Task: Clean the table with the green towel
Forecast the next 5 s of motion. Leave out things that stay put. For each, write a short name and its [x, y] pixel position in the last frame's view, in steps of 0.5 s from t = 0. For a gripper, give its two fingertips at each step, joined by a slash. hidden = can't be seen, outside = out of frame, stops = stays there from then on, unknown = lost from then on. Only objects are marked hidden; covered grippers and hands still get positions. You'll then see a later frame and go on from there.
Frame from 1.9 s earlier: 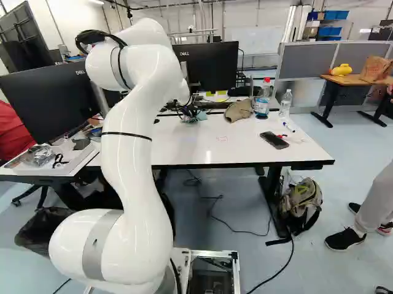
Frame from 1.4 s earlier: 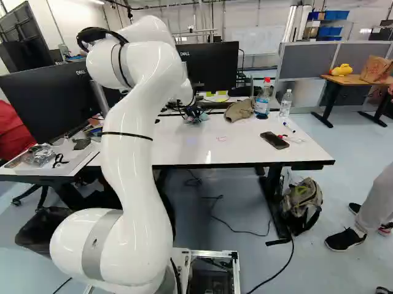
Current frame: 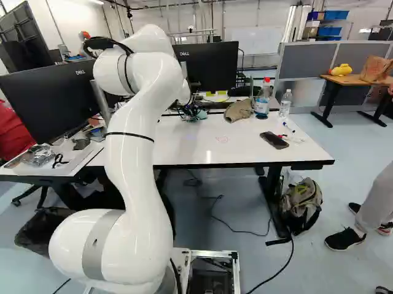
green towel: [195, 116] [190, 118] [189, 121] [189, 124] [195, 125] [201, 123] [202, 120] [197, 120] [193, 121] stops
robot's right gripper: [194, 117]/[197, 117] [190, 120]/[193, 120] [189, 124]/[191, 124] [189, 127]/[192, 127] [197, 127]/[200, 127] [203, 124]/[206, 124] [203, 121]/[206, 121] [197, 120]/[200, 120] [193, 124]/[196, 124] [193, 127]/[196, 127] [195, 128]/[198, 128]

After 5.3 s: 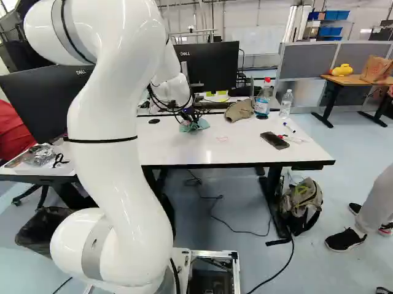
green towel: [194, 125] [192, 123] [186, 125] [182, 127] [180, 128] [182, 124] [189, 120] [198, 118] [208, 119] [217, 119] [226, 121]
robot's right gripper: [195, 125]/[198, 126] [191, 121]/[194, 121] [183, 121]/[186, 121] [178, 125]/[182, 125] [178, 126]/[181, 126] [179, 122]/[182, 122] [187, 116]/[190, 116] [196, 116]/[199, 116] [205, 116]/[209, 117] [215, 117]/[219, 117] [225, 118]/[229, 119]

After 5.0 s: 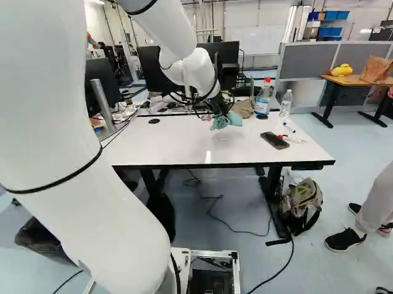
green towel: [226, 120] [228, 126] [229, 132] [227, 136] [227, 137] [228, 137] [231, 138] [235, 135] [232, 131] [226, 132] [220, 134]
robot's right gripper: [224, 118]/[228, 118] [226, 124]/[230, 124] [226, 130]/[229, 131] [226, 136]/[229, 137] [225, 138]/[229, 139] [225, 140]/[228, 140] [231, 139]/[234, 140] [236, 136]/[239, 136] [231, 132]/[235, 132] [223, 132]/[226, 132] [217, 135]/[220, 136]

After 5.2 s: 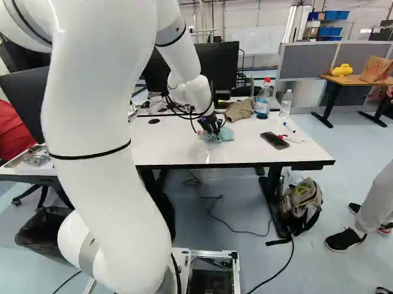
green towel: [217, 135] [220, 136] [224, 137] [226, 136] [225, 133] [218, 132] [216, 131] [211, 128] [203, 128] [197, 130] [196, 129]
robot's right gripper: [215, 137]/[219, 138] [214, 143]/[218, 143] [223, 143]/[226, 143] [228, 138]/[231, 139] [225, 134]/[228, 134] [217, 133]/[220, 133] [214, 132]/[217, 132] [208, 126]/[212, 126] [199, 125]/[203, 125] [192, 129]/[195, 129] [192, 129]/[195, 129]

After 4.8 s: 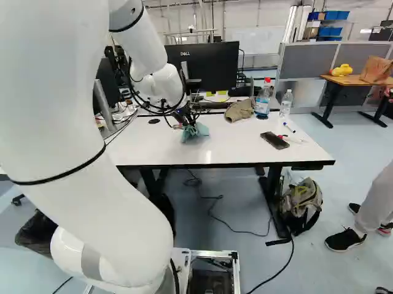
green towel: [195, 131] [199, 127] [207, 121] [217, 121] [221, 127] [221, 132] [220, 134] [220, 135] [221, 135] [226, 133] [229, 132]
robot's right gripper: [192, 129]/[195, 129] [196, 125]/[199, 125] [205, 119]/[208, 119] [215, 119]/[218, 119] [219, 124]/[222, 125] [219, 130]/[222, 131] [219, 135]/[222, 136] [218, 137]/[221, 137] [220, 139]/[223, 140] [228, 138]/[231, 138] [230, 133]/[233, 134]

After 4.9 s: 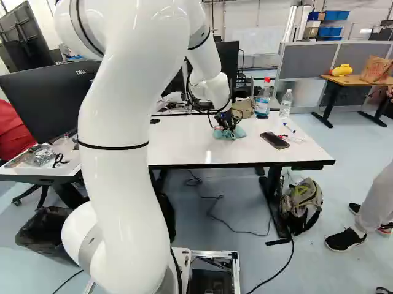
green towel: [230, 132] [224, 133] [219, 133] [219, 135] [225, 135] [228, 132] [225, 131] [220, 134] [218, 134] [212, 129] [205, 126]
robot's right gripper: [231, 134]/[234, 135] [224, 132]/[228, 132] [218, 134]/[221, 135] [219, 138]/[222, 138] [228, 137]/[231, 138] [231, 133]/[234, 134] [224, 133]/[227, 133] [218, 137]/[222, 138] [217, 137]/[221, 137] [211, 128]/[215, 128] [202, 123]/[206, 123]

